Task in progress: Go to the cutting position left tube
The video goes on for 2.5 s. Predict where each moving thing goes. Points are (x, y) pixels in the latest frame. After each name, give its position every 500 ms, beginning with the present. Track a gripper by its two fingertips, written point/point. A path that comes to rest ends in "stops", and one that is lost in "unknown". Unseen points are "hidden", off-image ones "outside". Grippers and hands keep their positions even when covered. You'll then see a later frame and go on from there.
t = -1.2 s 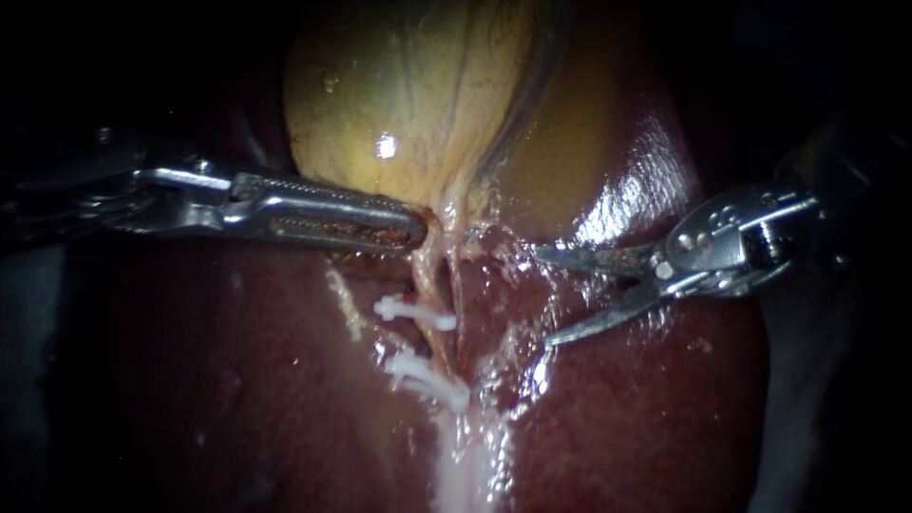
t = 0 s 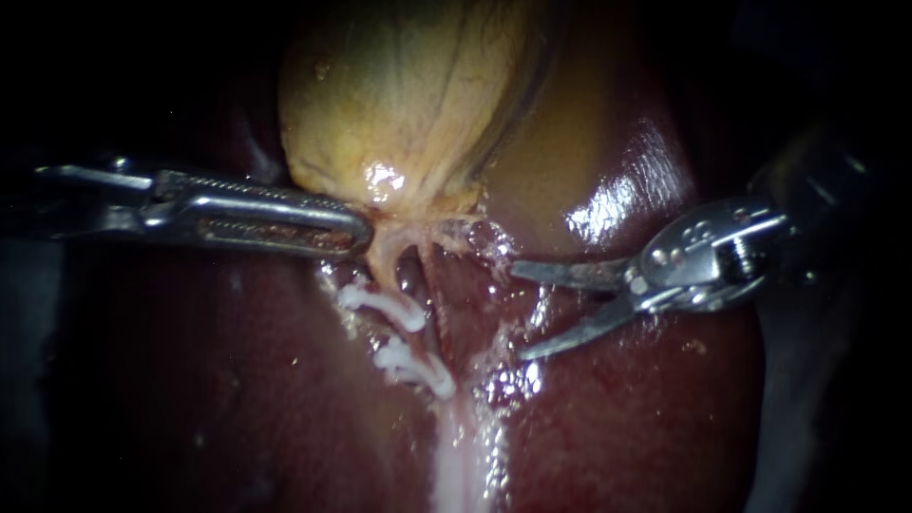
left gripper: (372, 228)/(369, 241) (376, 228)/(373, 241) (379, 229)/(376, 242) (384, 229)/(381, 242) (389, 229)/(386, 242) (395, 228)/(392, 241)
right gripper: (510, 268)/(519, 356) (446, 297)/(448, 382) (403, 304)/(395, 382) (380, 315)/(369, 390) (357, 323)/(350, 393) (338, 329)/(338, 399)

